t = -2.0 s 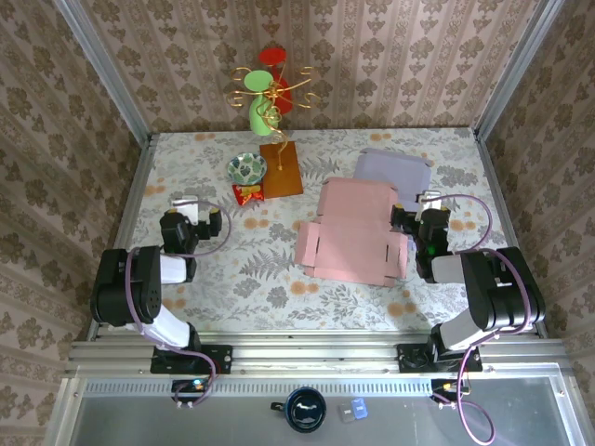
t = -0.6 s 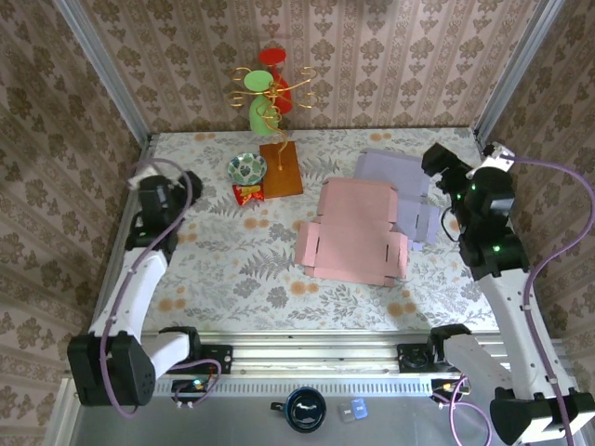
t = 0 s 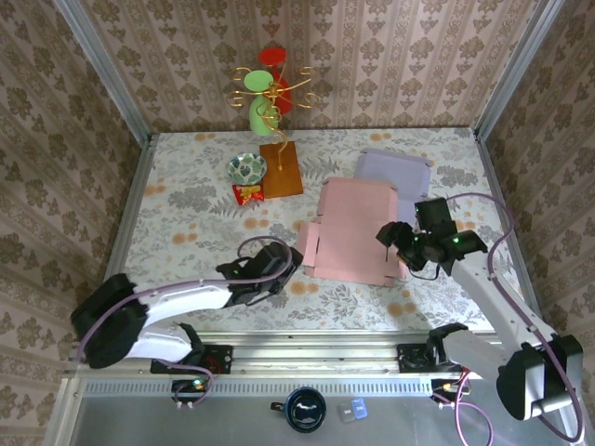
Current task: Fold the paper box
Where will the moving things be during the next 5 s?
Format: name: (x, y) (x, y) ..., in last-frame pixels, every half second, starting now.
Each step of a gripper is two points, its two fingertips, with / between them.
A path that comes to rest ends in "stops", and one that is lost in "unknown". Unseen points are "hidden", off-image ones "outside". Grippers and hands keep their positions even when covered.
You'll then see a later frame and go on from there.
pink paper box: (353, 232) (354, 232) (357, 230) (356, 227) (359, 217) (360, 206) (360, 205) (360, 198) (359, 187) (358, 176) (357, 184)
robot's left gripper: (285, 273)/(297, 257) (302, 268)/(310, 254) (307, 262)/(313, 250) (304, 254)/(305, 252) (307, 242)/(308, 241) (314, 223)/(314, 223) (315, 223)/(315, 223) (314, 222)/(314, 221) (314, 221)/(314, 220) (280, 210)/(288, 193) (269, 205)/(291, 212)
robot's right gripper: (381, 238)/(398, 254) (389, 226)/(402, 240) (390, 231)/(402, 244) (390, 236)/(400, 246) (388, 220)/(401, 237) (361, 248)/(370, 274) (361, 232)/(363, 246) (361, 227)/(362, 234) (361, 224)/(361, 225) (365, 179)/(365, 180) (367, 171)/(367, 172)

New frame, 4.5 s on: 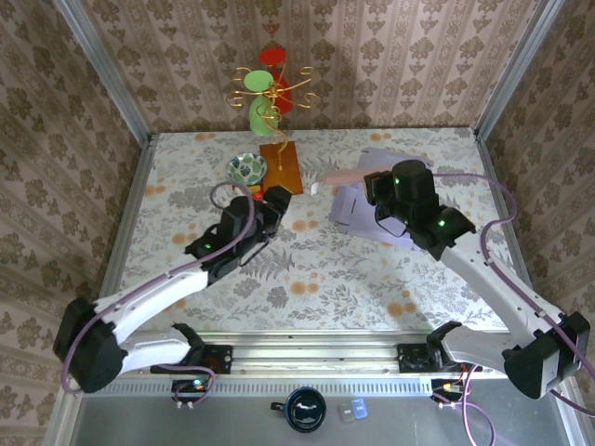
pink paper box: (358, 176) (357, 184) (355, 193) (342, 192) (294, 206) (266, 224) (269, 227) (270, 227) (269, 228) (271, 234) (273, 240)
lavender flat paper box: (389, 197) (390, 208) (391, 219) stops
robot's left gripper: (281, 211)/(289, 193) (268, 205)/(290, 211) (291, 193)/(316, 210) (305, 188)/(306, 188) (240, 193)/(241, 194) (224, 218)/(226, 218) (228, 219)/(229, 219) (231, 221)/(233, 221) (201, 219)/(227, 223) (186, 236)/(203, 234) (196, 255)/(205, 252)
robot's right gripper: (366, 180)/(366, 181) (367, 171)/(367, 172) (364, 173)/(364, 174) (352, 167)/(352, 168) (313, 140)/(319, 169) (273, 173)/(279, 192) (271, 172)/(274, 180) (272, 176)/(273, 177) (266, 176)/(266, 177) (258, 188)/(259, 189) (261, 204)/(261, 205)

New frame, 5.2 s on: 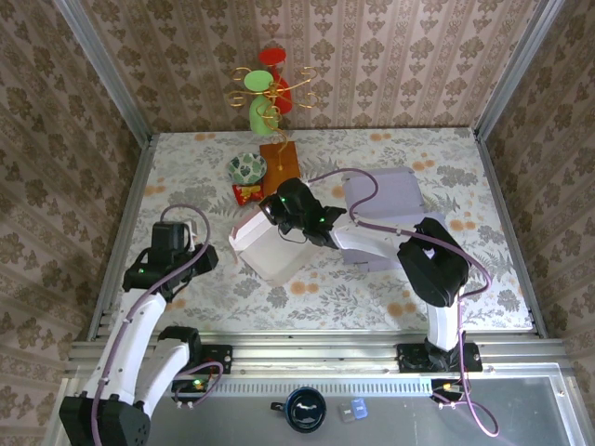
pink paper box: (273, 242) (282, 237) (290, 232) (298, 228) (303, 224) (308, 219) (302, 217) (295, 222) (290, 238) (287, 245) (289, 245)
robot's left gripper: (204, 258)/(213, 254) (202, 258)/(217, 252) (212, 251)/(227, 244) (232, 248)/(252, 242) (235, 226)/(255, 225) (244, 228)/(269, 233) (230, 205)/(248, 206) (234, 211)/(249, 213) (211, 253)/(230, 246) (201, 265)/(215, 257) (208, 254)/(221, 249)
robot's right gripper: (263, 204)/(263, 205) (263, 205)/(263, 206) (285, 182)/(285, 183) (298, 183)/(299, 184) (309, 178)/(309, 178) (313, 175)/(313, 176) (315, 178)/(315, 179) (304, 182)/(304, 183) (279, 199)/(279, 200) (273, 207)/(273, 208) (272, 206)/(272, 207)

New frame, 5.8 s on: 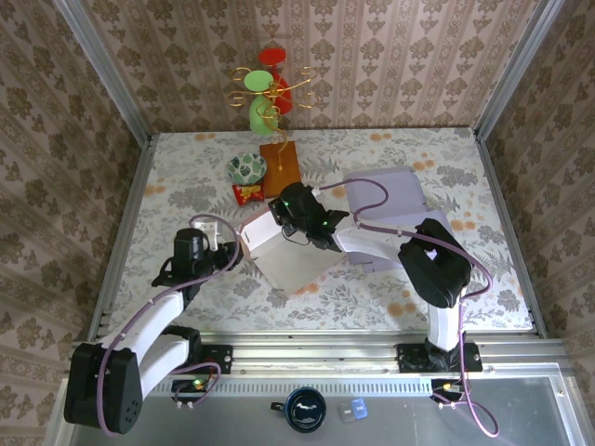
robot's left gripper: (226, 246)/(240, 245) (232, 245)/(245, 246) (240, 241)/(249, 243) (247, 236)/(254, 238) (245, 237)/(252, 239) (246, 236)/(252, 238) (247, 233)/(253, 234) (247, 233)/(250, 234) (245, 231)/(252, 232) stops

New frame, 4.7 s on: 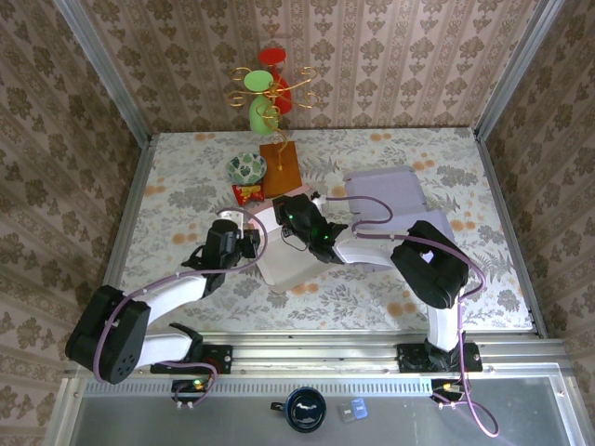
pink paper box: (291, 237) (291, 237) (292, 237) (292, 237) (293, 237) (294, 237) (294, 238) (291, 238) (289, 237) (287, 231) (290, 221)
robot's left gripper: (249, 231)/(256, 231) (249, 231)/(255, 231) (249, 231)/(256, 231) (249, 231)/(255, 231) (251, 229)/(255, 229) (253, 226)/(254, 226) (253, 225)/(253, 225) (251, 225)/(251, 225) (246, 222)/(247, 222) (243, 212)/(244, 212) (255, 206)/(256, 206)
robot's right gripper: (275, 201)/(275, 202) (276, 205)/(277, 206) (275, 204)/(275, 205) (277, 206)/(277, 206) (278, 205)/(278, 206) (279, 205)/(280, 205) (279, 204)/(283, 214) (285, 189)/(295, 216) (322, 165)/(337, 190) (341, 185)/(360, 192) (342, 189)/(354, 184)

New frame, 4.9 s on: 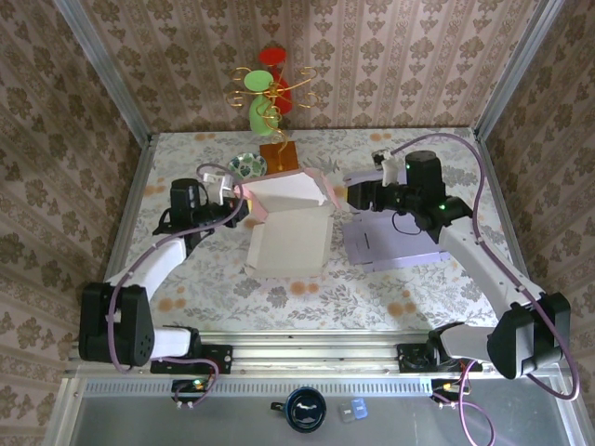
pink paper box: (289, 221) (294, 220) (293, 224) (294, 224) (295, 222) (297, 221) (300, 221) (303, 224) (305, 230) (307, 237) (310, 251)
robot's left gripper: (251, 203)/(251, 203) (259, 204)/(260, 204) (260, 208)/(260, 208) (260, 208)/(260, 208) (260, 207)/(260, 207) (260, 208)/(261, 208) (261, 210)/(261, 210) (262, 214)/(263, 214) (268, 213)/(268, 213) (267, 228)/(267, 228) (267, 249)/(268, 249)
robot's right gripper: (345, 192)/(357, 189) (338, 188)/(348, 181) (330, 192)/(339, 184) (331, 192)/(340, 183) (326, 194)/(334, 187) (322, 190)/(328, 185) (320, 191)/(329, 184) (329, 181)/(330, 181) (338, 184)/(339, 184) (337, 207)/(338, 207) (336, 233)/(336, 233)

